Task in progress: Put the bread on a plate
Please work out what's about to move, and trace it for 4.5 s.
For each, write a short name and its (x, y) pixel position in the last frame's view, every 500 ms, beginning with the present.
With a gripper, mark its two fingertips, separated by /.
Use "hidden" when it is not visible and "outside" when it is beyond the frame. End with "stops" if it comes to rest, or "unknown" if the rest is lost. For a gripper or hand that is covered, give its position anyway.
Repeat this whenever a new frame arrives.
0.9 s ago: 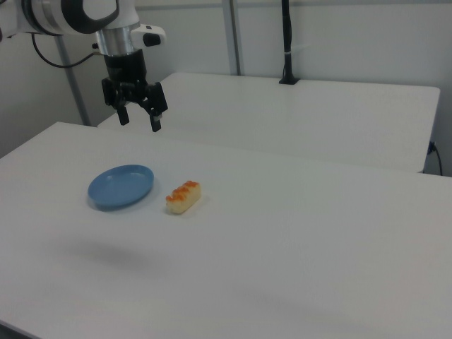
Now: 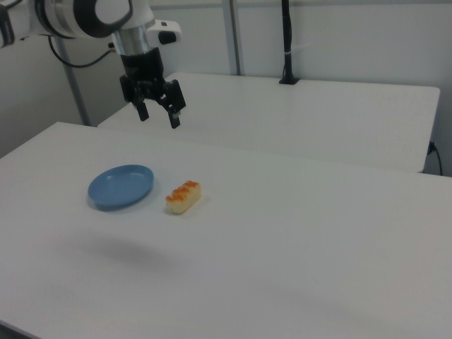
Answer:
golden bread loaf: (184, 197) (184, 197) (184, 197) (184, 197) (171, 194) (151, 189) (131, 184) (125, 183) stops
gripper: (176, 126)/(148, 120) (200, 150)/(173, 143) (201, 183)/(178, 176) (194, 200)/(173, 192) (191, 200)/(182, 197) (159, 177)/(149, 175) (133, 181)/(124, 179) (134, 185)/(119, 181) (138, 165)/(117, 160) (168, 132)/(140, 131)

